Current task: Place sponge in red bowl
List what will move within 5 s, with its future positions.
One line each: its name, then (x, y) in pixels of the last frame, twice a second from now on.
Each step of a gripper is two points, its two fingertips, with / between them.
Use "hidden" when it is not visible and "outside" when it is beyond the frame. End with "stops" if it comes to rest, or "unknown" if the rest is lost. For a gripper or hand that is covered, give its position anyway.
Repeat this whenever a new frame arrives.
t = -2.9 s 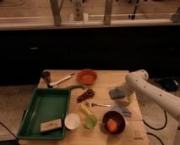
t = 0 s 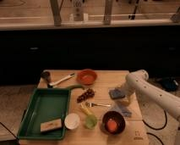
blue sponge: (117, 94) (117, 94) (117, 95) (118, 95) (119, 95) (120, 96) (118, 94) (116, 92) (114, 91) (112, 89) (111, 87)
robot gripper: (116, 89)/(128, 103) (116, 89)/(128, 103) (116, 90)/(128, 102) (117, 91)/(127, 102) (117, 92)/(126, 101) (117, 93)/(125, 100) (115, 91)/(123, 98) (113, 89)/(121, 96) (111, 87)/(119, 94) (109, 85)/(117, 92) (107, 84)/(115, 90)

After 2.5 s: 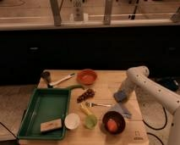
blue sponge: (120, 96) (118, 94) (116, 92) (114, 91) (112, 89) (111, 87) (109, 85) (107, 84) (105, 82) (103, 80) (101, 78)
robot gripper: (117, 93)/(125, 100) (115, 91)/(123, 98) (113, 89)/(121, 96) (111, 87)/(119, 94) (109, 85)/(117, 92) (107, 84)/(115, 90) (105, 82)/(113, 88) (103, 80)/(111, 85) (101, 78)/(110, 83) (99, 76)/(108, 81) (97, 74)/(106, 79)

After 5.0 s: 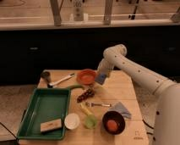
blue sponge: (101, 78) (100, 78) (99, 78) (98, 78) (97, 78) (96, 78) (95, 78) (94, 78) (93, 78) (92, 78) (91, 78)
robot gripper: (97, 74)/(106, 79) (96, 75)/(105, 79) (95, 75)/(104, 79) (94, 75)/(103, 79) (93, 75)/(102, 79) (92, 75)/(101, 79) (91, 75)/(100, 78) (90, 75)/(99, 78) (89, 75)/(98, 78) (88, 75)/(97, 78) (87, 76)/(96, 78)

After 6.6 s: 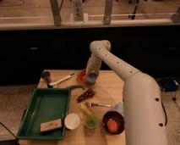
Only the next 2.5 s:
robot gripper: (87, 76)/(97, 78) (87, 76)/(97, 78) (85, 74)/(98, 77) (82, 72)/(98, 75) (80, 71)/(98, 74) (80, 71)/(98, 74)

